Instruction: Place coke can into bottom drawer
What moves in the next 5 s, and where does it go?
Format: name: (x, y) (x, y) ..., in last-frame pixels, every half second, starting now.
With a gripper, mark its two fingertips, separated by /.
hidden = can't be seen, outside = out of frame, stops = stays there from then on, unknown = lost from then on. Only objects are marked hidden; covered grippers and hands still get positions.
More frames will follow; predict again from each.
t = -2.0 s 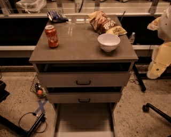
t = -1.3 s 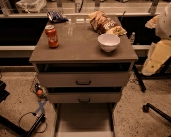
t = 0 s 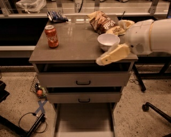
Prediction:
robot gripper with yellow fingers: (98, 62)/(119, 23) (87, 54)/(114, 14) (84, 54)/(112, 17) (76, 51)/(105, 21) (64, 43)/(92, 25) (60, 39)/(88, 22) (56, 34)/(84, 20) (51, 37)/(77, 21) (43, 40)/(67, 22) (40, 36)/(58, 24) (42, 32)/(51, 26)

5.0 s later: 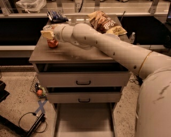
red coke can: (50, 36) (50, 36) (50, 31) (58, 39) (65, 58) (74, 77) (79, 85) (79, 88) (78, 95) (80, 103) (82, 111)
robot gripper with yellow fingers: (42, 32)/(51, 26) (41, 31)/(50, 25) (41, 27)/(51, 20) (48, 35)/(58, 26) (56, 56)/(66, 46) (65, 75)/(75, 66) (71, 83)/(80, 74) (71, 86)/(80, 77) (72, 95)/(78, 85) (75, 104)/(79, 93) (77, 112)/(81, 102)

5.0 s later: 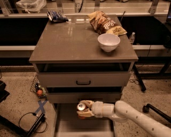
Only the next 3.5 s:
red coke can: (82, 111) (78, 115) (75, 120) (75, 123) (76, 125) (76, 125) (76, 125) (76, 127)
robot gripper with yellow fingers: (77, 112)/(81, 102) (74, 117)/(77, 107) (70, 123)/(73, 112) (71, 126)/(74, 116) (72, 128)/(75, 118) (73, 128)/(75, 118) (72, 128)/(75, 118) (72, 130)/(75, 117)

